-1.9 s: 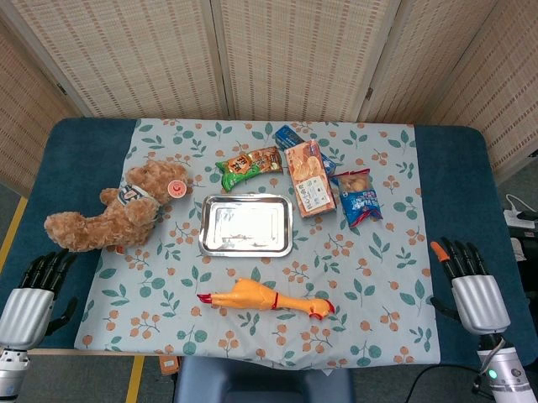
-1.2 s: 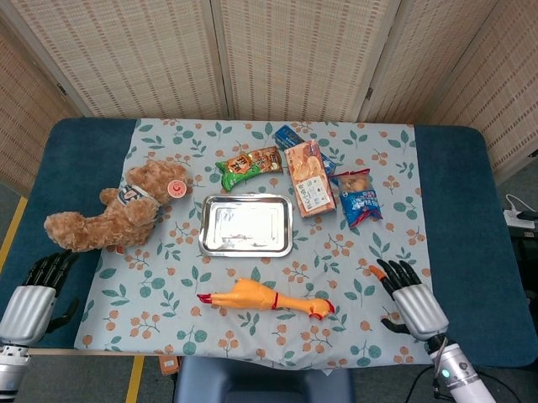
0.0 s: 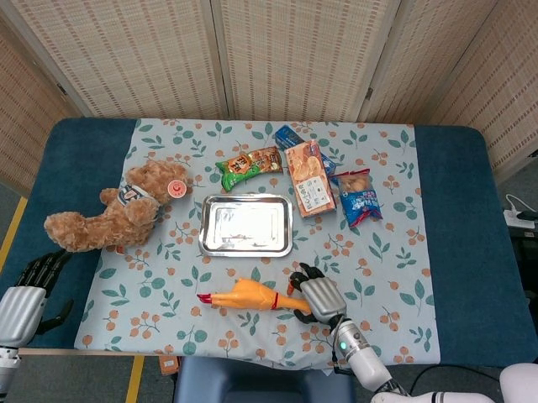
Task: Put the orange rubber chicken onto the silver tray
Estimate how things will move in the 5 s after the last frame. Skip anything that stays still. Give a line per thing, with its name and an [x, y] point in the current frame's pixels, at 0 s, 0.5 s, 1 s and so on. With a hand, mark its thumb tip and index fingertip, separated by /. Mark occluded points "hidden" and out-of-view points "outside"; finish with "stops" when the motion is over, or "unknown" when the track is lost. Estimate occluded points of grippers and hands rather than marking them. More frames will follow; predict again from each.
orange rubber chicken: [264, 298] [264, 299] [261, 296] [259, 285] [240, 280] [225, 273] [214, 271] [212, 272] [215, 273] [217, 275] [219, 279]
left robot hand: [72, 301]/[72, 253] [68, 300]/[68, 252] [74, 301]/[75, 254] [129, 320]/[136, 276] [160, 306]/[161, 255] [185, 299]/[186, 248] [198, 293]/[197, 244] [196, 285]/[198, 256] [198, 287]/[200, 258] [201, 289]/[201, 252] [204, 294]/[203, 248]
right robot hand: [295, 311]/[289, 292] [298, 310]/[295, 296] [297, 302]/[294, 288] [296, 287]/[293, 274] [279, 283]/[276, 269] [265, 279]/[262, 265] [253, 278]/[250, 264] [251, 277]/[249, 264] [254, 276]/[252, 262] stops

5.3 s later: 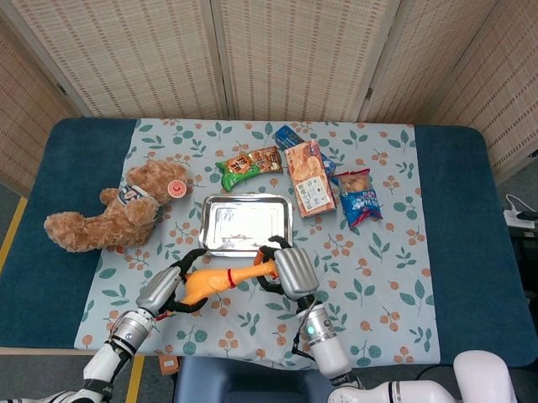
orange rubber chicken: [219, 282] [220, 275] [220, 275] [230, 279] [240, 271] [253, 249] [262, 228] [248, 235] [257, 241] [258, 230] [256, 216]
left robot hand: [207, 298]/[207, 250] [204, 289]/[208, 261] [204, 289]/[208, 261] [209, 294]/[208, 244] [197, 288]/[197, 236] [155, 266]/[148, 214] [114, 261]/[104, 209] [112, 264]/[102, 213] [119, 267]/[111, 217] stops
right robot hand: [258, 276]/[256, 264] [259, 275]/[257, 262] [259, 275]/[257, 262] [267, 278]/[268, 265] [278, 272]/[281, 258] [291, 252]/[295, 238] [298, 236]/[302, 221] [281, 239]/[284, 195] [287, 238]/[288, 181] [284, 226]/[286, 169] [277, 212]/[282, 156]

